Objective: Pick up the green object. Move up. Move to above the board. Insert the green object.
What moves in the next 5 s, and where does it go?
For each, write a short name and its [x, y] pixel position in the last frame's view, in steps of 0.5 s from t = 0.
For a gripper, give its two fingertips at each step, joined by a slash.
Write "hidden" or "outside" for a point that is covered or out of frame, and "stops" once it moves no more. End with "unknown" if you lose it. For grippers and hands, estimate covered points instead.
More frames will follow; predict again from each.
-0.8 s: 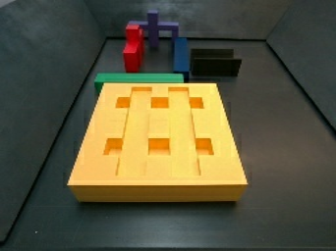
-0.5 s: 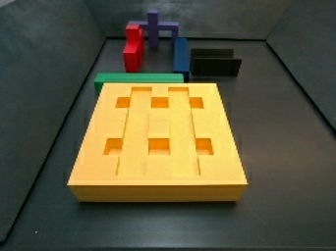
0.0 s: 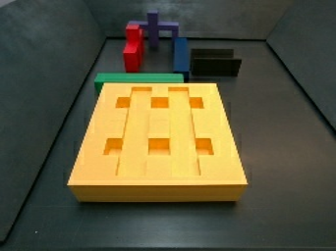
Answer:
robot gripper: outside [178, 7]/[153, 0] [176, 19]/[154, 8] [169, 38]/[157, 22] [162, 56]/[159, 37] [154, 75]/[154, 55] [150, 84]/[151, 64] [147, 91]/[148, 71] [145, 88]/[146, 77] stops

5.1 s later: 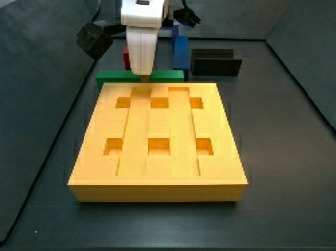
green rectangular bar: [140, 81] [140, 65] hidden hidden hidden hidden hidden hidden hidden [134, 27] [134, 57]
robot gripper: [145, 88]/[145, 79] [145, 69]/[145, 60] outside outside outside outside outside outside outside [156, 17]/[121, 16] [154, 47]/[121, 46]

